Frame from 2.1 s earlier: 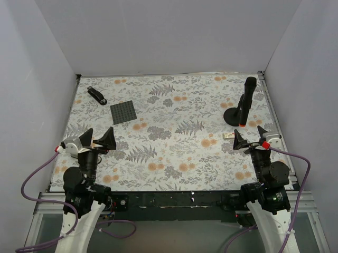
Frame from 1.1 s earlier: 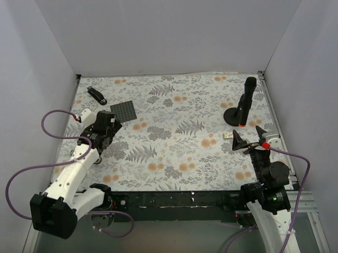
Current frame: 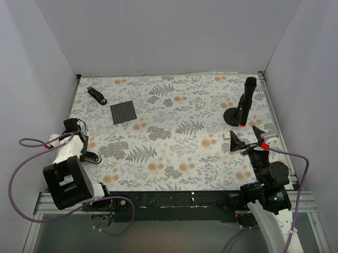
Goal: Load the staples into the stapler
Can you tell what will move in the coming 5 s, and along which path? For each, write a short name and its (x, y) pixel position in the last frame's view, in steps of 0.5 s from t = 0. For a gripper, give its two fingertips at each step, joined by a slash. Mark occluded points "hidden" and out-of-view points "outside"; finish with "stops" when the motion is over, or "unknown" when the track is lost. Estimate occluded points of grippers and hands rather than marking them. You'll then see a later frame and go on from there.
black and silver stapler: (86, 156) (94, 149) (115, 147) (136, 145) (145, 144) stops
robot's left gripper: (80, 159)/(83, 146) (90, 150)/(91, 145) (129, 145)/(132, 141) (142, 146)/(151, 137) (135, 131)/(148, 117) (126, 123)/(145, 125) (122, 124)/(142, 126) (118, 124)/(138, 125) (117, 124)/(138, 125) (118, 124)/(138, 125) (125, 124)/(144, 128)
robot's right gripper: (231, 130)/(252, 125) (231, 130)/(252, 125) (231, 130)/(252, 125) (230, 131)/(250, 125) (218, 134)/(236, 122) (204, 140)/(216, 132) (215, 138)/(232, 138) (220, 136)/(237, 137) (222, 134)/(237, 136) (222, 136)/(233, 136) (204, 142)/(213, 141)

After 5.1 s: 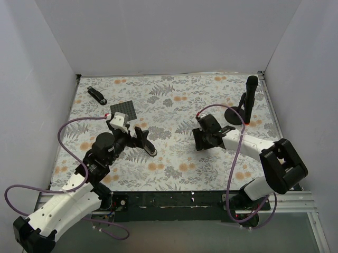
robot's left gripper: (130, 125)/(149, 130) (144, 133)/(160, 139) (160, 146)/(175, 154) (178, 145)/(191, 157) (187, 146)/(195, 157) (190, 150)/(194, 157) (191, 153)/(193, 158) (187, 157)/(189, 162) stops
robot's right gripper: (196, 147)/(206, 145) (186, 154)/(200, 150) (197, 148)/(207, 147) (203, 146)/(213, 146) (210, 142)/(220, 143) (210, 144)/(220, 145) (207, 148)/(216, 149) (201, 150)/(206, 150) (196, 155)/(200, 155) (194, 155)/(197, 155) (194, 156)/(196, 156)

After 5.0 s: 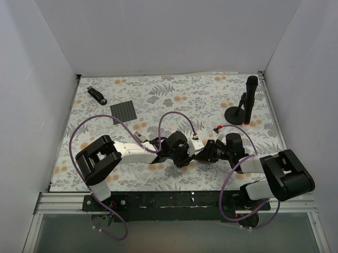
robot's left gripper: (187, 159)/(189, 164) (187, 160)/(189, 165) (187, 161)/(189, 165) (187, 160)/(189, 165) (188, 160)/(190, 164) (185, 160)/(188, 167) (185, 161)/(188, 167) (185, 161)/(188, 167) (182, 153)/(190, 163) (182, 151)/(189, 149) (184, 155)/(189, 153)

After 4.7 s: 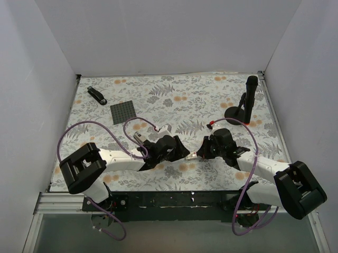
small white staple box: (191, 156) (191, 157) (191, 157) (191, 157) (192, 157) (191, 158) (191, 157) (189, 154) (194, 150) (196, 148) (196, 148)
inner tray of staples: hidden hidden hidden hidden hidden hidden (194, 157) (198, 153) (206, 149) (210, 148) (211, 148)
robot's left gripper: (184, 154)/(189, 152) (184, 155)/(189, 153) (185, 158)/(189, 157) (186, 158)/(189, 157) (187, 158)/(189, 157) (186, 159)/(187, 159) (186, 159)/(186, 158) (184, 155)/(185, 154) (189, 150)/(190, 150) (190, 148)/(194, 147) (177, 132)/(192, 130)
robot's right gripper: (197, 153)/(197, 153) (197, 154)/(197, 154) (197, 154)/(197, 154) (197, 154)/(197, 154) (197, 154)/(197, 154) (197, 154)/(197, 154) (199, 154)/(199, 154) (204, 151)/(204, 151) (213, 148)/(213, 148) (216, 146)/(219, 147) (210, 142)/(221, 142)

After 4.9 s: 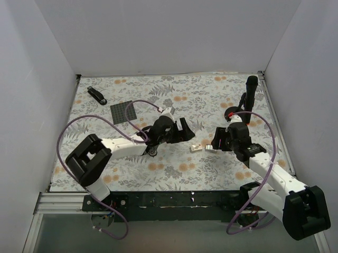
black and silver stapler: (145, 144) (145, 144) hidden hidden (146, 144) (147, 148) (154, 154) (156, 155) (156, 155) (159, 155) (165, 154)
robot's left gripper: (180, 136)/(194, 134) (155, 121)/(170, 133) (145, 137)/(151, 155) (148, 135)/(151, 153) (153, 140)/(155, 152) (159, 142)/(161, 147) (171, 147)/(174, 156) (166, 141)/(169, 155) (164, 149)/(166, 158) (167, 152)/(167, 156) (168, 149)/(169, 155)
robot's right gripper: (212, 142)/(222, 143) (199, 143)/(210, 138) (191, 150)/(199, 142) (189, 154)/(197, 145) (188, 155)/(195, 146) (187, 155)/(195, 146) (187, 156)/(194, 147) (187, 158)/(194, 148) (187, 158)/(194, 149) (187, 159)/(194, 150) (181, 157)/(188, 152)

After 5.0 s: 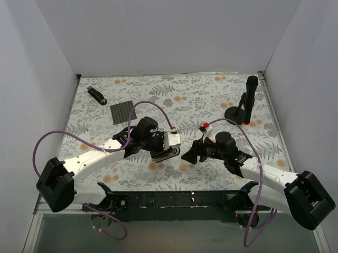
black and silver stapler: (165, 154) (165, 154) (166, 154) (172, 147) (174, 145) (172, 143) (175, 147) (175, 146) (172, 142) (167, 132) (168, 131)
robot's left gripper: (169, 149)/(169, 155) (170, 150)/(170, 155) (171, 150)/(171, 155) (168, 142)/(169, 148) (158, 142)/(162, 146) (137, 143)/(138, 143) (142, 134)/(148, 130) (152, 143)/(156, 141) (148, 139)/(152, 136) (144, 128)/(148, 126) (146, 128)/(150, 125)
robot's right gripper: (181, 156)/(187, 152) (175, 151)/(181, 149) (175, 151)/(177, 150) (183, 143)/(183, 143) (194, 140)/(194, 140) (199, 140)/(199, 140) (198, 143)/(198, 143) (198, 143)/(198, 143) (195, 138)/(195, 138) (188, 127)/(190, 127) (192, 129)/(199, 130)

